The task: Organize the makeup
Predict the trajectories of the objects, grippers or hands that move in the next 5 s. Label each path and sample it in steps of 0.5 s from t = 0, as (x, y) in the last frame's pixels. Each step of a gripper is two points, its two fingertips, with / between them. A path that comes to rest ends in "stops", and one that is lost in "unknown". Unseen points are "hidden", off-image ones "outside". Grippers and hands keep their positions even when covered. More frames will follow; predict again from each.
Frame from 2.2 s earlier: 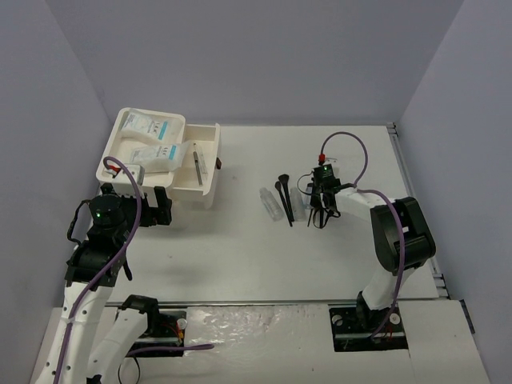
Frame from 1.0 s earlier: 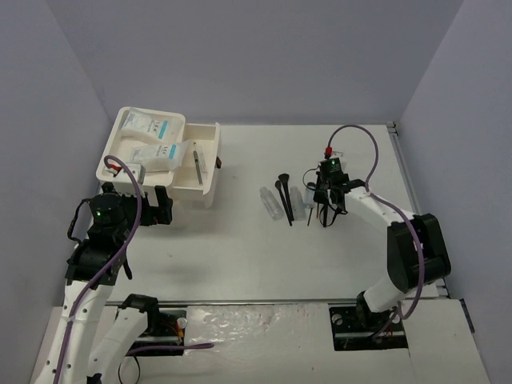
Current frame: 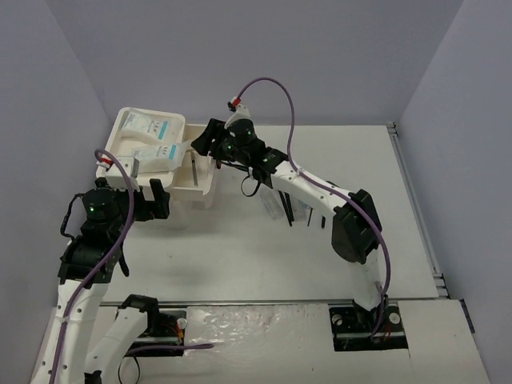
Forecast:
white drawer with brown tab: (198, 164) (198, 164) (198, 164) (185, 163) hidden hidden hidden hidden hidden hidden hidden
white drawer with brown tab: hidden hidden hidden hidden hidden (171, 178) (171, 178) (171, 178) (171, 178) (178, 179) (196, 180)
robot's left gripper: (133, 192)/(167, 193) (102, 133)/(139, 126) (103, 144)/(131, 134) (115, 145)/(141, 137) stops
robot's right gripper: (194, 144)/(207, 147) (236, 139)/(259, 138) (238, 168)/(260, 161) (209, 166)/(230, 154) (186, 169)/(205, 155) (187, 182)/(198, 166) (189, 190)/(195, 176) (188, 193)/(193, 181) (188, 187)/(191, 181) (197, 182)/(197, 180) (226, 183)/(227, 181)

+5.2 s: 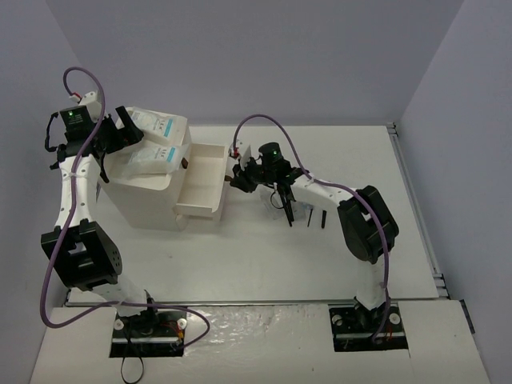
black fan brush: (326, 204) (326, 204) (326, 204) (327, 203) (305, 183) (236, 150) (211, 166) (209, 181) stops
robot's left gripper: (116, 144)/(142, 134) (114, 144)/(140, 134) (93, 131)/(128, 123) (141, 191)/(173, 192) (139, 196)/(171, 198) (133, 197)/(167, 198) (132, 197)/(166, 198) (133, 197)/(167, 198) stops
robot's right gripper: (230, 185)/(232, 181) (244, 175)/(261, 159) (319, 185)/(342, 187) (324, 203)/(335, 206) (315, 187)/(319, 188) (228, 143)/(232, 143) (202, 159)/(217, 160) (310, 171)/(323, 174) (317, 200)/(329, 203) (306, 212)/(317, 214) (314, 210)/(319, 211)

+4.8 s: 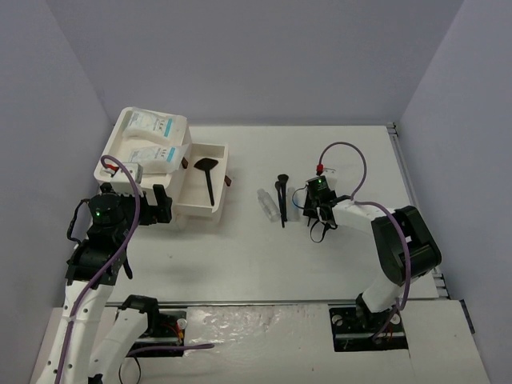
thin black brush: (312, 207) (319, 207) (318, 197) (250, 160) (200, 176) (189, 187) stops
black brush with small round head: (280, 204) (280, 204) (280, 204) (280, 204) (280, 204) (280, 204) (280, 204) (280, 204) (280, 200) (247, 168) (209, 164)
robot's right gripper: (309, 211)/(318, 212) (322, 210)/(325, 211) (325, 209)/(327, 209) (259, 157)/(261, 157) (199, 167)/(209, 166) (253, 172)/(260, 172) (279, 191)/(284, 191) (276, 194)/(281, 194) (276, 194)/(279, 193) (257, 146)/(260, 146) (205, 151)/(209, 152)

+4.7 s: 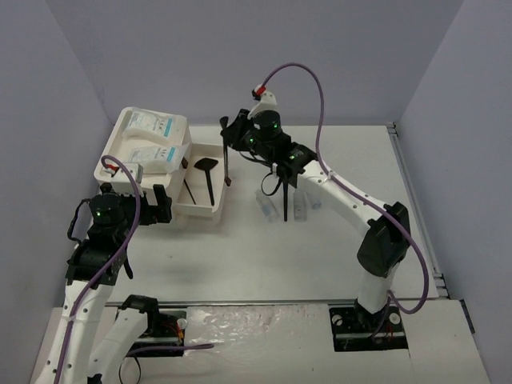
thin black brush: (188, 187) (188, 187) (188, 187) (189, 186) (189, 186) (189, 186) (189, 186) (186, 185) (180, 185) stops
black brush with small round head: (226, 150) (199, 174) (189, 184) (192, 184) (192, 184) (192, 184) (192, 184) (191, 184) (189, 183) stops
black powder brush: (286, 196) (286, 196) (286, 196) (286, 196) (286, 195) (283, 179) (234, 159) (207, 167) (195, 179) stops
robot's left gripper: (136, 197)/(169, 198) (136, 197)/(169, 198) (136, 197)/(169, 198) (136, 197)/(169, 198) (136, 197)/(169, 198) (136, 197)/(170, 198) (136, 197)/(169, 198) (136, 198)/(169, 198) (132, 161)/(167, 160) (97, 132)/(129, 123) (112, 141)/(139, 135)
robot's right gripper: (222, 133)/(225, 133) (201, 155)/(216, 157) (259, 154)/(272, 155) (278, 188)/(289, 188) (284, 191)/(288, 191) (283, 173)/(287, 173) (224, 147)/(228, 148) (200, 152)/(213, 157) (229, 157)/(254, 154) (247, 177)/(265, 162) (232, 188)/(243, 169)

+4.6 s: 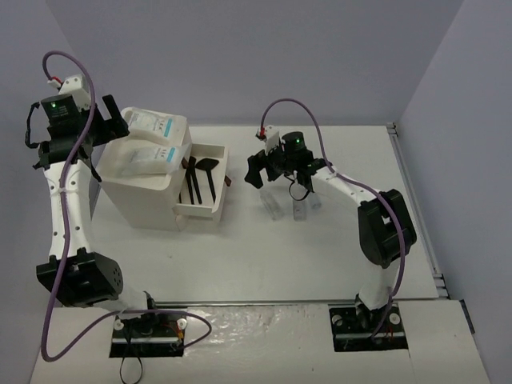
robot's left gripper: (96, 133)/(128, 124) (112, 142)/(140, 136) (116, 143)/(143, 137) (114, 142)/(139, 138) (118, 140)/(132, 138) (120, 139)/(126, 138) stops
robot's right gripper: (246, 179)/(263, 165) (230, 189)/(240, 169) (213, 195)/(220, 175) (210, 192)/(216, 174) (217, 184)/(218, 183) (226, 177)/(226, 175) (234, 175)/(234, 174) (232, 173)/(233, 172) (212, 176)/(212, 174) (226, 170)/(228, 164) (235, 182)/(238, 166)

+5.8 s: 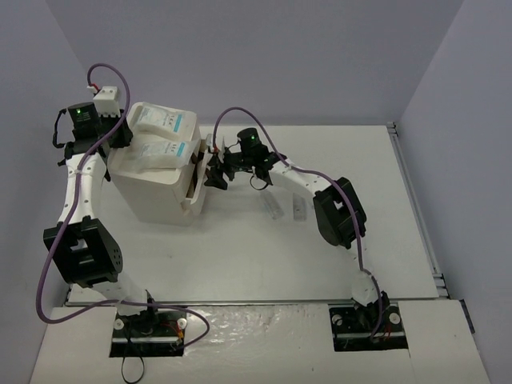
robot's right gripper: (204, 185)/(207, 167) (192, 185)/(197, 168) (195, 192)/(201, 175) (197, 192)/(204, 177) (199, 199)/(205, 185) (198, 193)/(202, 180) (199, 187)/(200, 186) (214, 189)/(215, 188) (210, 187)/(213, 174) (201, 197)/(203, 184) (201, 191)/(201, 187)

